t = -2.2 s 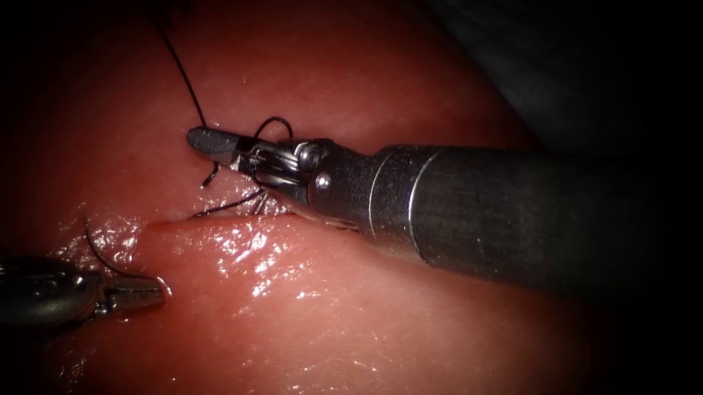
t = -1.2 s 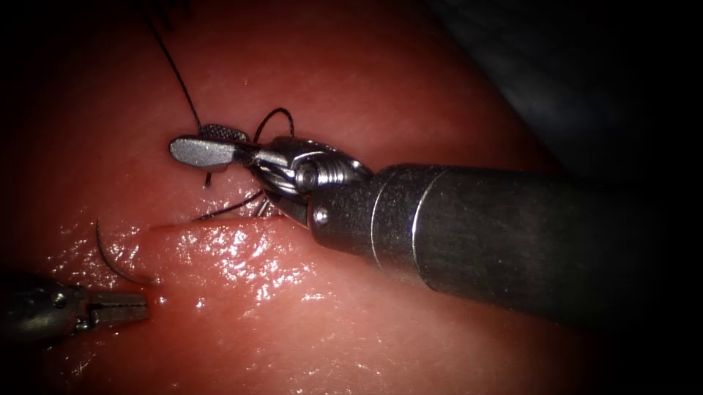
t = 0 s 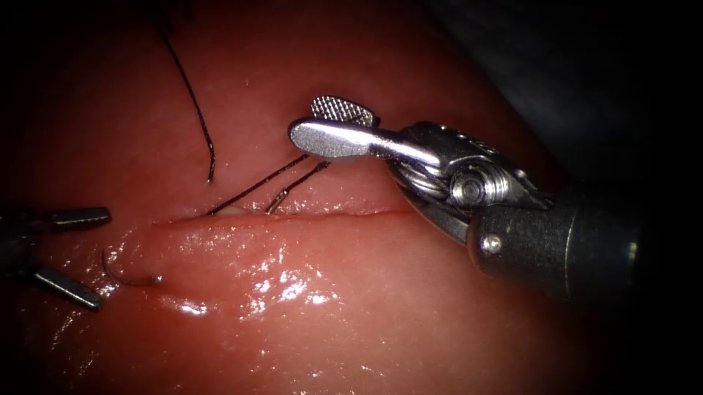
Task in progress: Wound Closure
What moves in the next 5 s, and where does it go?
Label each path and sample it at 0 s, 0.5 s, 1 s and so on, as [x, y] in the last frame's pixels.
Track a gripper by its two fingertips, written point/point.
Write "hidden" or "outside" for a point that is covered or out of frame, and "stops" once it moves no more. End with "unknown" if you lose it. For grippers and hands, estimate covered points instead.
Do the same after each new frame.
curved suture needle: [186, 250] [187, 248] [188, 246] [188, 246] [188, 246] [188, 246] [188, 246] [188, 246] [190, 243] [182, 234] [150, 226]
black suture thread: [258, 134] [259, 137] [252, 133] [247, 127] [244, 124] [244, 124] [244, 124] [244, 124] [244, 124] [239, 130] [226, 138]
left gripper: [109, 215]/[101, 304] [134, 231]/[112, 318] [131, 226]/[96, 343] [132, 223]/[94, 348] [140, 234]/[110, 332] [156, 262]/[146, 292] [186, 260]/[155, 327] [174, 269]/[144, 321] [173, 270]/[155, 299] [179, 255]/[169, 277] [159, 214]/[153, 231]
right gripper: [312, 104]/[290, 132] [321, 111]/[299, 143] [285, 133]/[262, 171] [311, 153]/[292, 193] [343, 169]/[327, 210] [356, 181]/[342, 224] [355, 183]/[339, 226] [345, 188]/[328, 231] [302, 219]/[285, 259] [286, 263]/[279, 278] [286, 272]/[282, 280]

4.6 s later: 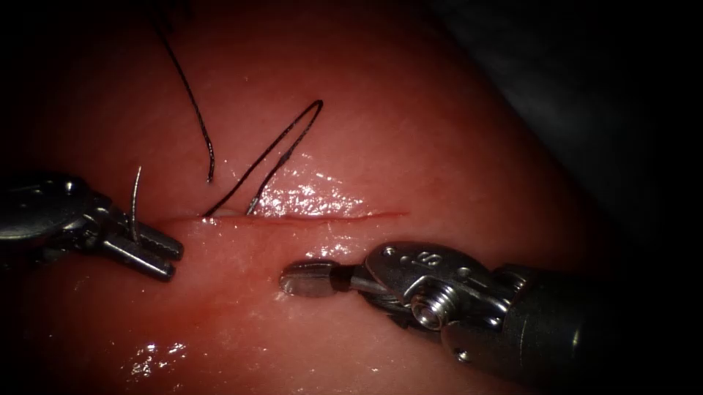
curved suture needle: [180, 232] [142, 224] [104, 217] [100, 189] hidden hidden hidden hidden hidden hidden hidden
black suture thread: [238, 132] [223, 140] [208, 149] [193, 144] [168, 128] [156, 116] [155, 110] [158, 116] [156, 130] [140, 154] [135, 153]
left gripper: [180, 251]/[171, 273] [154, 204]/[148, 220] [127, 158]/[124, 166] [118, 156]/[103, 186] outside outside outside outside outside outside outside
right gripper: [285, 272]/[280, 281] [286, 272]/[282, 280] [288, 271]/[284, 279] [288, 270]/[285, 278] [286, 269]/[283, 277] [281, 267]/[278, 275] [279, 267]/[276, 274] [282, 270]/[279, 278] [286, 273]/[283, 281] [281, 267]/[276, 280] [247, 250]/[233, 284]

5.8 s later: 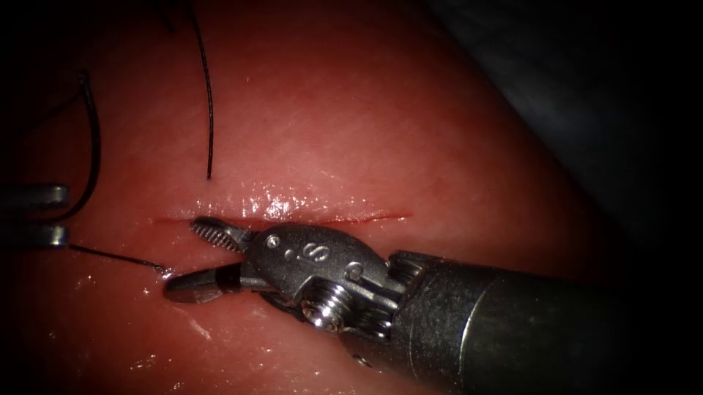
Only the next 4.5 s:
curved suture needle: [68, 173] [65, 147] [61, 121] [62, 132] [64, 154] [67, 173] [69, 180] [59, 178] [30, 158] [24, 149]
black suture thread: [127, 153] [124, 151] [121, 149] [120, 164] [119, 185] [120, 203] [126, 211] [122, 210] [114, 210] [110, 212]
left gripper: [67, 195]/[67, 236] [60, 161]/[58, 203] [52, 127]/[48, 171] [56, 141]/[53, 183] [63, 167]/[62, 206] [70, 190]/[70, 227] [71, 200]/[71, 236] [57, 196]/[57, 232] outside outside
right gripper: [192, 224]/[165, 291] [159, 245]/[142, 287] [125, 266]/[120, 283] [119, 302]/[116, 314] [120, 343]/[117, 353] [121, 375]/[118, 385] outside outside [142, 319]/[142, 376] [171, 246]/[174, 332]

